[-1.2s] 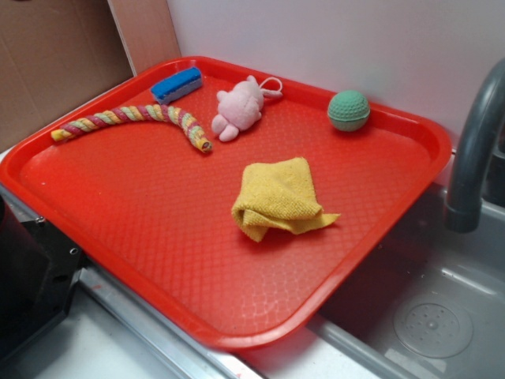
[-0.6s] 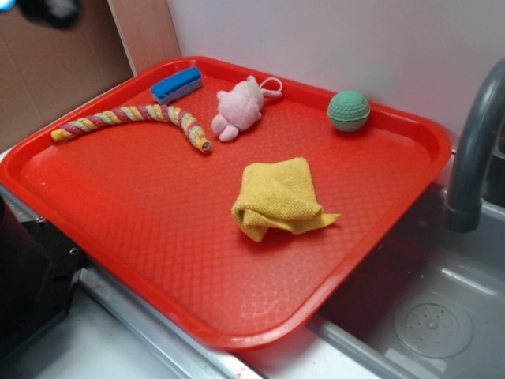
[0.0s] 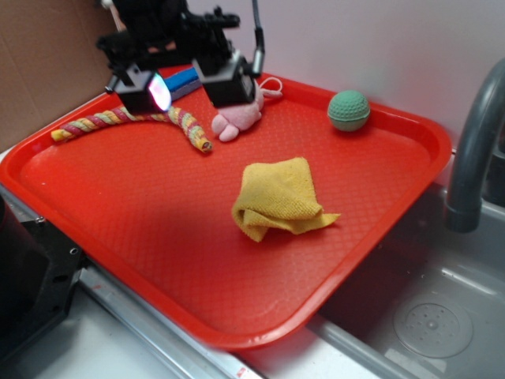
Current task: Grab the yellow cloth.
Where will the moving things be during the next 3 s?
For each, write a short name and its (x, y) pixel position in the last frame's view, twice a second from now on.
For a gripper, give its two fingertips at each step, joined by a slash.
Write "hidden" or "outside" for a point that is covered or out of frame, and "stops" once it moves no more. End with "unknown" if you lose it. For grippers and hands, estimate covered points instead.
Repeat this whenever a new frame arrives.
yellow cloth: (279, 198) (279, 200) (277, 204) (220, 166) (163, 128) (22, 48) (54, 14)
robot's right gripper: (169, 112)/(235, 104) (241, 177)/(300, 182) (264, 195)/(310, 212) (277, 192)/(298, 200) (163, 108)/(182, 113) (8, 44)/(22, 49) outside

